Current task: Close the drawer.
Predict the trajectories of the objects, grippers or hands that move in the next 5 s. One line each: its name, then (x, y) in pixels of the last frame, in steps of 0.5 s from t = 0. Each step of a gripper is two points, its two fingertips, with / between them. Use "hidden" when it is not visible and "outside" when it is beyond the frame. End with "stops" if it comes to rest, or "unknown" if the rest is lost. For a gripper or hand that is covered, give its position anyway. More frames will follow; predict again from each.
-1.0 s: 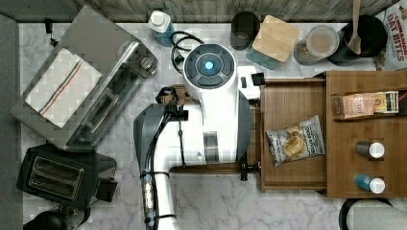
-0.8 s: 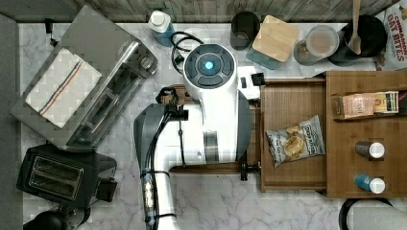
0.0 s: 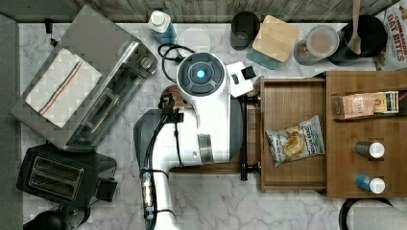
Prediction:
wooden drawer with black handle: (293, 134) (293, 134) (293, 134) (293, 134) (293, 134) (298, 134) (319, 134) (344, 134) (352, 134) stops
gray bag of potato chips: (296, 141) (296, 141) (296, 141) (296, 141) (296, 141) (301, 141) (321, 141) hidden hidden hidden hidden
gripper: (217, 103)/(212, 101) (221, 112)/(215, 112) (221, 122)/(215, 122) (224, 129)/(219, 129) (232, 133)/(226, 134) (243, 122)/(238, 123) (266, 123)/(261, 125) (297, 123)/(292, 124) (303, 123)/(298, 125) stops

